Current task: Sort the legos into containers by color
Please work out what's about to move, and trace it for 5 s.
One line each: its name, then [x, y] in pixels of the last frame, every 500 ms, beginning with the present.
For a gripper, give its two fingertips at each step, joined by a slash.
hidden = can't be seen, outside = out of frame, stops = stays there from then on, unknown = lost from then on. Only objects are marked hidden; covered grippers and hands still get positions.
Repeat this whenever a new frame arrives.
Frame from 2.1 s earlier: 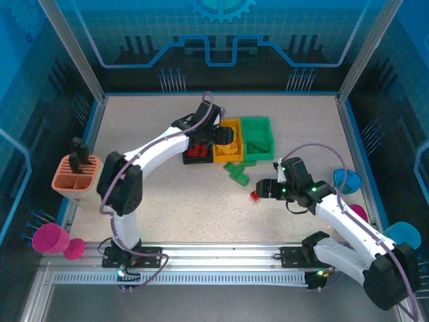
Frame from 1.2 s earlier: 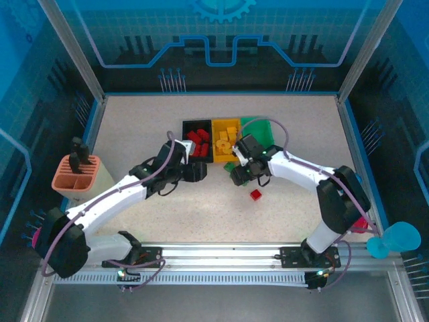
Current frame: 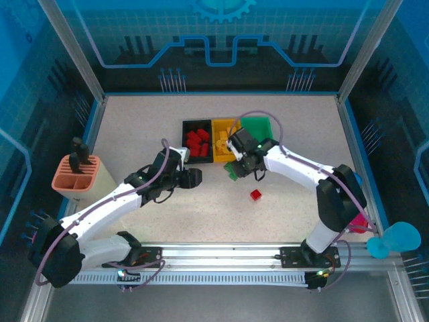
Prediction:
robot's left gripper: [187, 174]/[200, 175] [190, 176]/[202, 177] [195, 182]/[208, 185] [211, 186]/[224, 190] [225, 182]/[238, 188] [224, 178]/[238, 183] [227, 175]/[240, 180] [230, 176]/[239, 180] [234, 177]/[240, 180] [250, 149]/[257, 152] [250, 138]/[259, 142]
robot's right gripper: [239, 170]/[245, 166] [250, 142]/[256, 140] [249, 137]/[264, 134] [256, 145]/[273, 143] [261, 153]/[277, 151] [263, 159]/[279, 157] [264, 157]/[280, 155] [266, 160]/[282, 159] [274, 157]/[290, 157] [278, 164]/[294, 165] [278, 169]/[293, 170]

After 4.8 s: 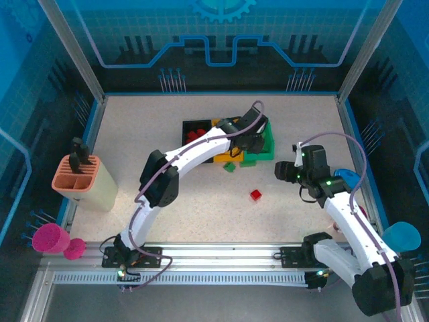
robot's left gripper: [251, 143]/[257, 146] [241, 139]/[259, 146] [223, 159]/[239, 167] [222, 164]/[237, 171] [225, 164]/[236, 169] [229, 167]/[236, 170] [235, 153]/[243, 157] [226, 161]/[240, 168] [224, 169]/[236, 175] [227, 171]/[234, 175] [236, 155]/[243, 158]
robot's right gripper: [279, 167]/[294, 168] [278, 170]/[293, 171] [275, 171]/[289, 172] [274, 172]/[289, 173] stops

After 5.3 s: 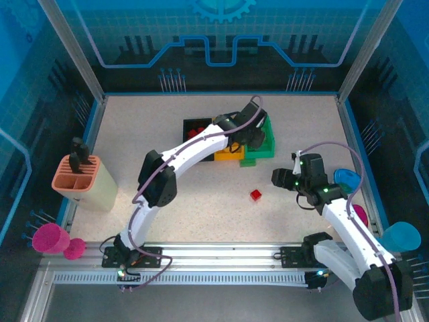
long green lego brick: [248, 163] [248, 163] [248, 163] hidden hidden hidden hidden hidden hidden [251, 144] [251, 144]
robot's left gripper: [250, 136]/[257, 139] [243, 136]/[262, 143] [225, 137]/[245, 145] [204, 156]/[224, 163] [198, 159]/[219, 166] [197, 159]/[218, 165] [197, 161]/[217, 167] [196, 172]/[216, 177] [198, 180]/[218, 187] [205, 182]/[224, 189] [239, 192]/[256, 205]
robot's right gripper: [275, 175]/[290, 177] [274, 177]/[289, 180] [255, 179]/[273, 178] [241, 171]/[262, 169] [238, 165]/[258, 163] [242, 164]/[255, 163] [244, 171]/[257, 170] [256, 148]/[269, 148] [252, 133]/[269, 133] [256, 138]/[276, 139] [262, 148]/[284, 151]

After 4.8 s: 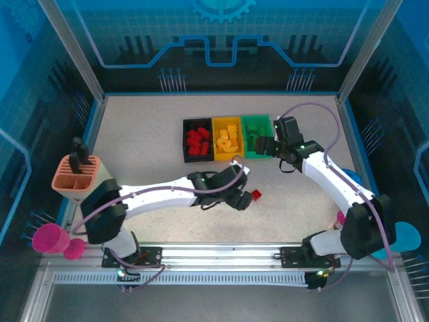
small red lego brick: [255, 195] hidden hidden hidden [241, 156] hidden hidden [197, 140] stops
robot's left gripper: [228, 186]/[246, 198] [246, 194]/[262, 208] [250, 194]/[260, 204] [250, 194]/[256, 198] [233, 157]/[240, 159] [205, 141]/[212, 142] [191, 141]/[199, 139] [185, 133]/[203, 129] [167, 128]/[191, 129] [143, 147]/[170, 147] [133, 167]/[159, 167]
robot's right gripper: [260, 145]/[282, 146] [266, 154]/[288, 157] [273, 157]/[294, 161] [274, 156]/[295, 161] [274, 165]/[295, 169] [274, 172]/[294, 176] [273, 173]/[294, 178] [273, 173]/[294, 177] [274, 162]/[297, 164] [282, 165]/[307, 165] [284, 172]/[309, 172]

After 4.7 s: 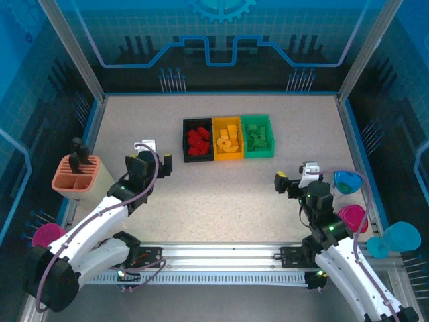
robot's left gripper: [138, 156]/[164, 156] [132, 169]/[158, 168] [133, 174]/[159, 173] [128, 172]/[154, 169] [125, 169]/[151, 165] [126, 166]/[151, 162] [128, 160]/[152, 155] [137, 155]/[161, 155] [141, 154]/[165, 155] [140, 149]/[164, 150] [137, 150]/[160, 149]
robot's right gripper: [281, 172]/[305, 171] [285, 172]/[311, 171] [285, 174]/[310, 172] [290, 166]/[316, 167] [285, 163]/[311, 163] [289, 157]/[313, 159] [278, 155]/[302, 152] [277, 149]/[301, 146] [278, 150]/[301, 148] [278, 150]/[301, 148] [284, 151]/[307, 151]

